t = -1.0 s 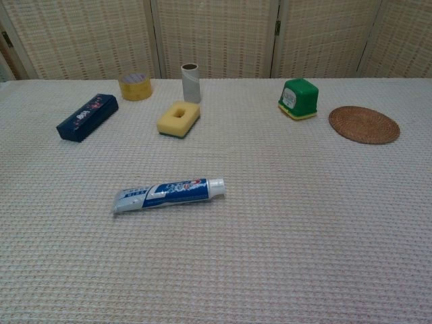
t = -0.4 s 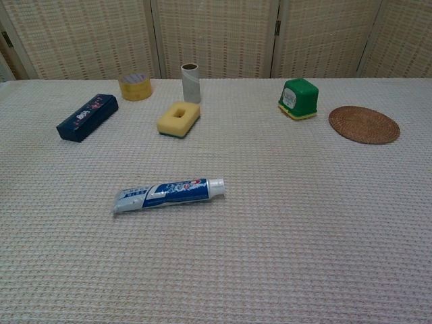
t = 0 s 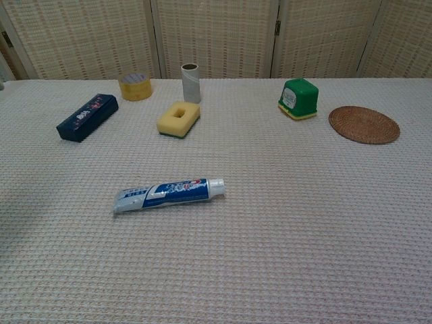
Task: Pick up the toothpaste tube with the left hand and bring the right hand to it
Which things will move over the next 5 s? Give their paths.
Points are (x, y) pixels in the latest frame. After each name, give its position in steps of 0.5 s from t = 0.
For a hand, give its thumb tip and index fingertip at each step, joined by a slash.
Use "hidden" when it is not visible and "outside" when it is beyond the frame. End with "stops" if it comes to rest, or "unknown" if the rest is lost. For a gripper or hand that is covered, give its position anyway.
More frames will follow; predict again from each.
blue and white toothpaste tube: (169, 194) (169, 194) (169, 194) (173, 191) (173, 190) (173, 190) (169, 190) (168, 172) (177, 133) (187, 105) (190, 96)
left robot hand: outside (114, 179)/(150, 128) (141, 205)/(175, 158) (149, 200)/(175, 159) (150, 202)/(184, 169) (157, 201)/(180, 178) (163, 199)/(172, 181) (167, 181)/(171, 162) (174, 144)/(179, 120) (183, 117)/(189, 89) (186, 108)/(192, 79)
right robot hand: outside outside outside outside outside outside outside outside outside (330, 87)/(280, 11) (283, 82)/(235, 8)

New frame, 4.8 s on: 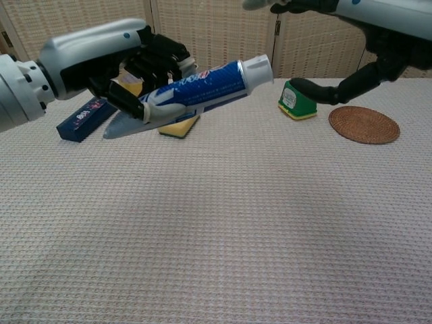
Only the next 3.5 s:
blue and white toothpaste tube: (190, 96) (190, 96) (188, 97) (185, 105) (186, 113) (171, 125) (163, 152) (169, 178)
left robot hand: (186, 108)/(192, 79) (186, 109)/(192, 79) (182, 110)/(189, 81) (181, 118)/(188, 89) (184, 125)/(190, 97) (171, 137)/(177, 111) (161, 162)/(169, 142) (164, 186)/(174, 169)
right robot hand: (290, 81)/(243, 6) (271, 84)/(223, 10) (266, 80)/(221, 6) (269, 69)/(227, 1) (259, 66)/(216, 0) (296, 61)/(270, 0) (367, 70)/(346, 8) (410, 87)/(375, 18)

